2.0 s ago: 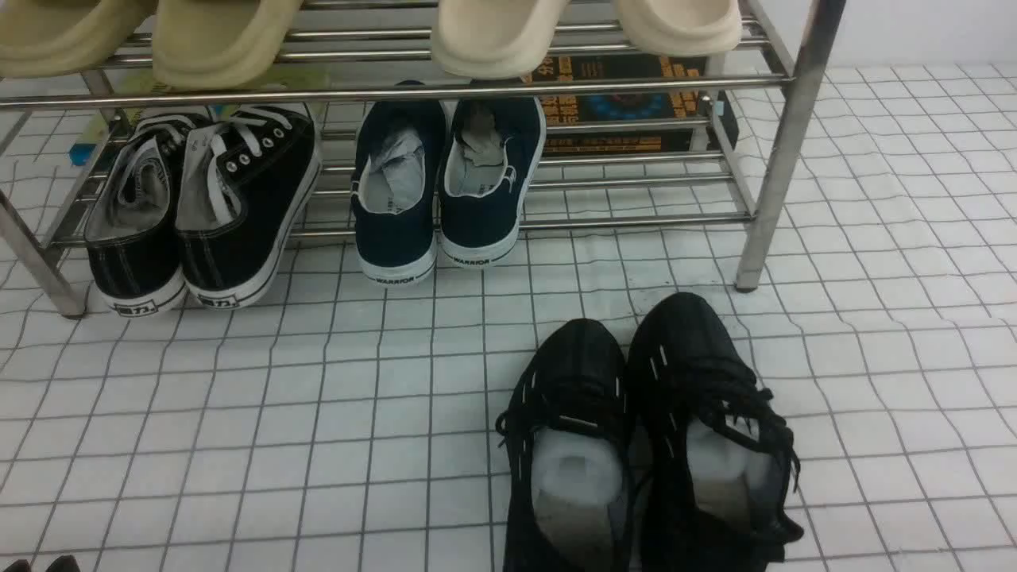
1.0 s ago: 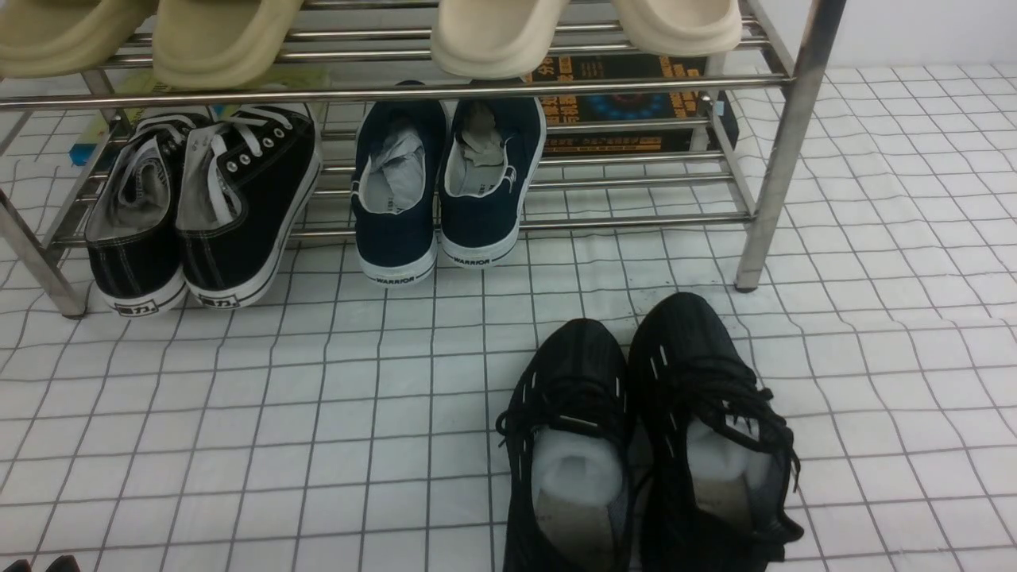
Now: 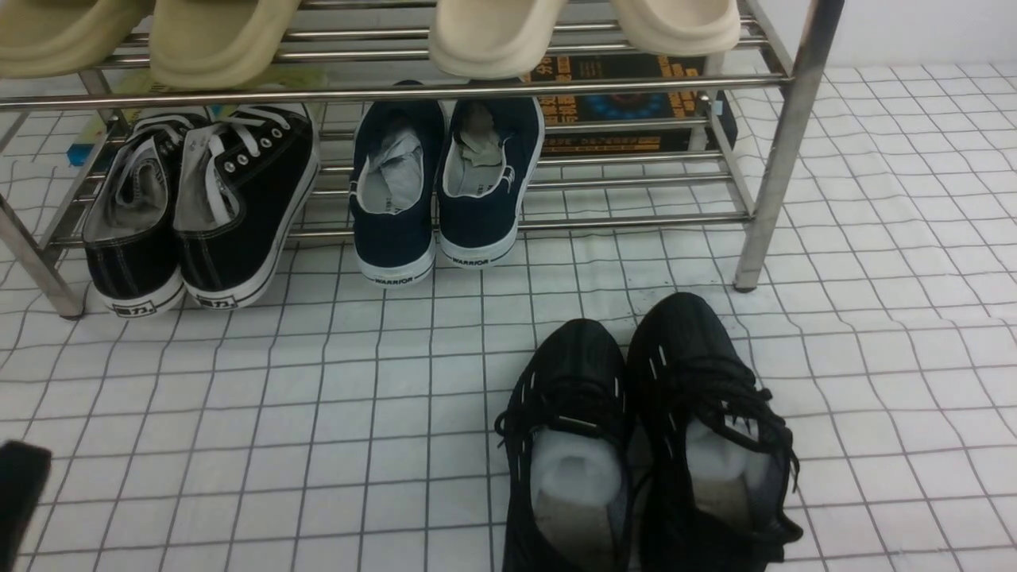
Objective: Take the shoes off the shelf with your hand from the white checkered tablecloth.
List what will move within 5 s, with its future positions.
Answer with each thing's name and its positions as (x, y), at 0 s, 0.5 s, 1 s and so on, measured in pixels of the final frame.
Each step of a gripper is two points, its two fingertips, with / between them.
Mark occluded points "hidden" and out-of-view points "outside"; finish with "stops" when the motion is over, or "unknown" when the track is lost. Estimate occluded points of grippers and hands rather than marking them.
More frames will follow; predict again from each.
black canvas sneaker with white laces: (146, 211) (146, 211) (146, 211) (146, 211) (144, 213) (107, 288) (63, 382) (77, 435) (84, 445) stops
robot's left gripper: (33, 469)/(33, 460) (87, 325)/(88, 324) (34, 251)/(37, 250) (47, 233)/(93, 203) (86, 265)/(114, 246) outside outside outside outside/(2, 380) (115, 241)/(158, 204) (164, 251)/(203, 218)

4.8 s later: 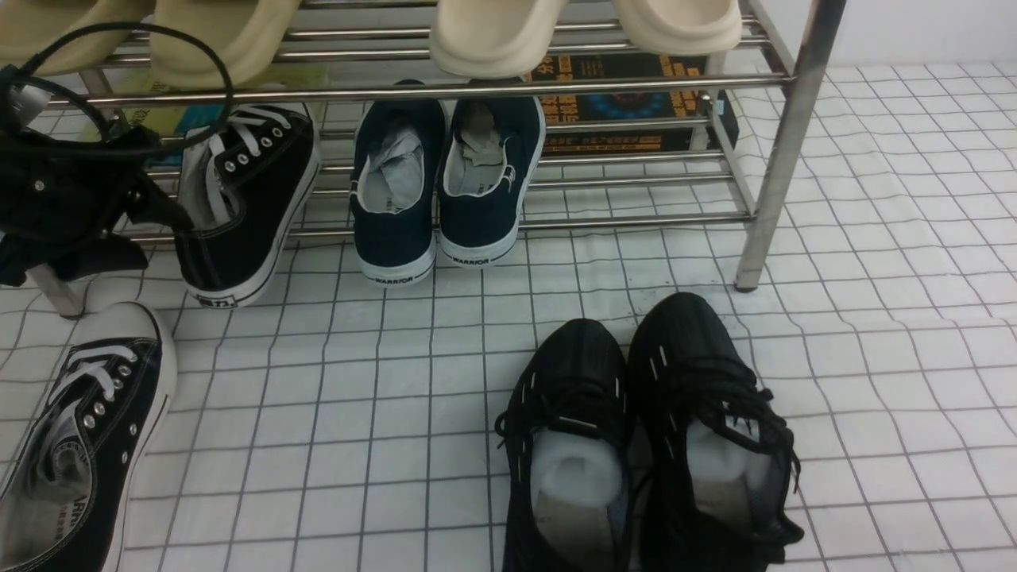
black canvas sneaker with white laces: (245, 200) (245, 202) (169, 260) (115, 321) (147, 374) (162, 351) (174, 331) (185, 343) (213, 407) (217, 419) (216, 427)
robot's left gripper: (151, 254)/(190, 220) (185, 244)/(222, 219) (177, 250)/(179, 249) (37, 379)/(40, 378) (81, 419)/(83, 417) (81, 410)/(83, 408) (122, 366)/(125, 365) (124, 367)/(128, 365) (153, 438)/(156, 437) (143, 457)/(148, 456) (85, 446)/(129, 436)

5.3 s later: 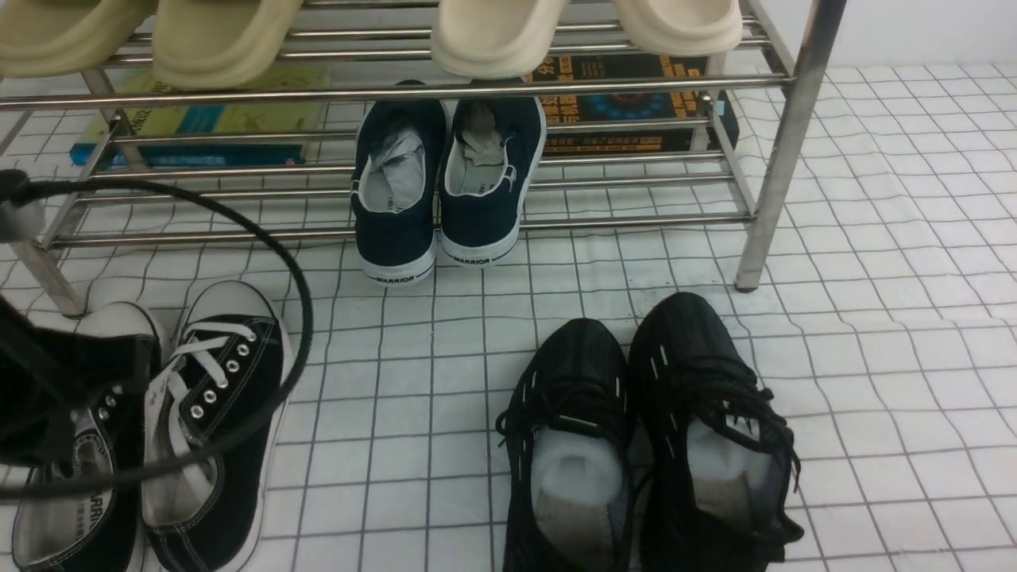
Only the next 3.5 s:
robot's left gripper: (44, 449)/(61, 446) (130, 476)/(131, 476) (106, 479)/(108, 479) (75, 527)/(79, 527) outside stops

